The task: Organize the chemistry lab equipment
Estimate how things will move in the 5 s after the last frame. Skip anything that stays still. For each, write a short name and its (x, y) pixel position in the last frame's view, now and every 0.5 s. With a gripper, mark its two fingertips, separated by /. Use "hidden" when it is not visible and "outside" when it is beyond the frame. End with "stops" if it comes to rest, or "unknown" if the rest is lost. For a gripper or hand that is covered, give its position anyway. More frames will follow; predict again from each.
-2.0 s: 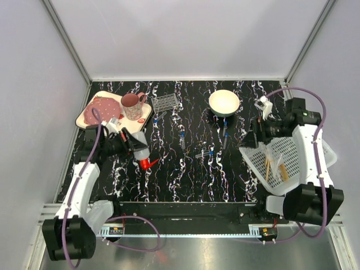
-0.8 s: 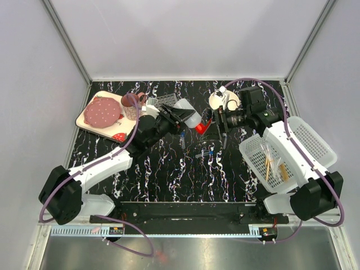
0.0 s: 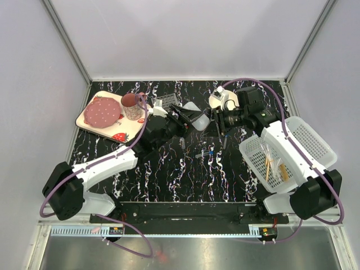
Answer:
wash bottle with red cap: (198, 118) (226, 116) (255, 117) (270, 125) (274, 135) (272, 142) (271, 144) (270, 144) (269, 145) (267, 152) (266, 159)
robot's left gripper: (197, 123)/(201, 112) (156, 115)/(164, 105) (149, 133)/(159, 125) (148, 137)/(158, 130) (147, 140)/(158, 135) (146, 142)/(158, 136) (146, 142)/(158, 136) (147, 142)/(158, 136) (147, 142)/(159, 136) (147, 145)/(158, 140) (151, 145)/(161, 140)
robot's right gripper: (202, 135)/(205, 133) (230, 134)/(234, 131) (256, 136)/(262, 133) (273, 142)/(280, 141) (275, 153)/(282, 152) (274, 158)/(280, 158) (273, 160)/(279, 159) (271, 160)/(278, 159) (270, 159)/(277, 159) (269, 160)/(274, 159) (268, 167)/(280, 165)

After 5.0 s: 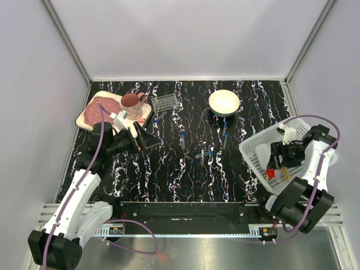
wash bottle with red cap: (265, 159) (260, 163) stops
robot's left gripper: (151, 145)/(161, 140) (168, 153)/(180, 151) (172, 147)/(189, 147) (177, 146)/(195, 149) (178, 145)/(194, 149) (179, 142)/(192, 145) (178, 140)/(190, 142) (177, 137)/(189, 139) (176, 134)/(188, 136) (177, 135)/(189, 137) (176, 140)/(187, 141)
robot's right gripper: (268, 167)/(280, 165) (270, 147)/(286, 142) (258, 138)/(270, 132) (256, 139)/(266, 135) (255, 141)/(265, 137) (255, 141)/(265, 137) (255, 140)/(264, 137) (254, 140)/(263, 137) (253, 140)/(262, 137) (251, 141)/(259, 137) (248, 141)/(256, 138)

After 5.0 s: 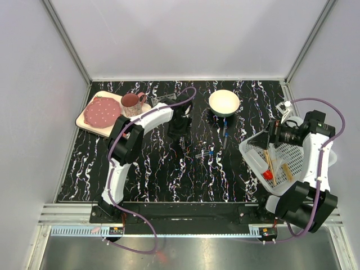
blue-capped test tube: (183, 140) (182, 140) (181, 140) (184, 137) (194, 125) (206, 116) (206, 118) (207, 118) (208, 126) (209, 133) (209, 135)
robot's left gripper: (176, 140)/(187, 141) (179, 142)/(185, 143) (178, 142)/(183, 143) (182, 142)/(183, 142) (198, 124)/(199, 124) (208, 119)/(208, 118) (208, 121)/(209, 120) (206, 123)/(211, 118) (199, 125)/(206, 120) (204, 136)/(209, 133) (208, 134)/(211, 133)
robot's right gripper: (248, 141)/(256, 138) (244, 142)/(252, 138) (241, 144)/(249, 139) (236, 148)/(243, 142) (217, 144)/(223, 137) (206, 132)/(211, 132) (205, 130)/(207, 130) (206, 130)/(206, 130) (212, 140)/(212, 140) (212, 147)/(212, 146) (211, 147)/(212, 147)

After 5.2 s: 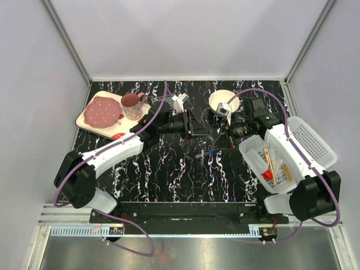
blue-capped test tube: (209, 136) (208, 137) hidden hidden hidden hidden hidden hidden (159, 98) stops
robot's left gripper: (209, 134)/(211, 133) (208, 133)/(209, 133) (172, 103)/(173, 103) (161, 96)/(163, 95) (158, 92)/(159, 92) (157, 93)/(158, 93) (157, 94)/(158, 94) (153, 100)/(161, 100) (141, 87)/(159, 85) (122, 126)/(139, 121) (120, 147)/(136, 141)
robot's right gripper: (211, 147)/(212, 147) (210, 151)/(213, 143) (220, 142)/(228, 131) (220, 144)/(229, 133) (220, 144)/(229, 133) (220, 144)/(228, 134) (220, 144)/(228, 134) (220, 144)/(228, 134) (220, 156)/(222, 141) (208, 164)/(205, 147) (203, 161)/(201, 149)

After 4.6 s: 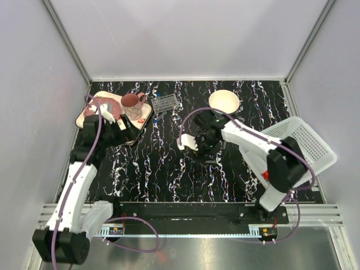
blue-capped test tube: hidden (204, 154) (204, 156) (204, 146) (204, 135) (205, 132) (205, 132) (204, 134) (200, 146) (200, 157) (202, 158)
robot's left gripper: (123, 136)/(139, 131) (120, 149)/(136, 143) (124, 150)/(139, 146) (146, 148)/(156, 149) (183, 145)/(194, 148) (199, 136)/(207, 137) (204, 133)/(209, 133) (207, 133)/(208, 133) (202, 149)/(203, 149) (203, 164)/(204, 165) (207, 164)/(208, 164)
robot's right gripper: (205, 165)/(202, 150) (202, 161)/(200, 150) (200, 158)/(200, 156) (193, 140)/(194, 138) (202, 129)/(202, 129) (204, 123)/(204, 123) (205, 124)/(205, 124) (205, 125)/(206, 126) (213, 129)/(215, 118) (213, 158)/(204, 138) (212, 168)/(205, 157)

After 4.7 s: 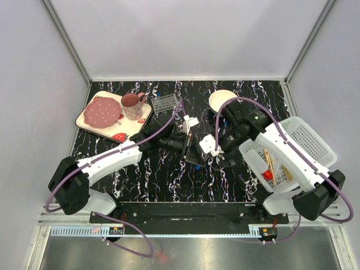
blue-capped test tube: (201, 160) (202, 156) (204, 153) (202, 142) (200, 140) (199, 140) (198, 142) hidden hidden hidden hidden
robot's left gripper: (205, 165)/(206, 165) (207, 164)/(208, 164) (190, 145)/(198, 146) (187, 137)/(196, 137) (196, 135)/(202, 134) (199, 137)/(202, 137) (200, 139)/(201, 138) (164, 105)/(165, 105) (167, 89)/(168, 89) (166, 91)/(167, 91) (164, 92)/(165, 92)
robot's right gripper: (214, 169)/(203, 150) (209, 161)/(207, 159) (211, 163)/(210, 161) (202, 147)/(202, 146) (201, 148)/(201, 147) (202, 149)/(202, 148) (202, 151)/(202, 146) (214, 147)/(220, 133) (217, 150)/(224, 136) stops

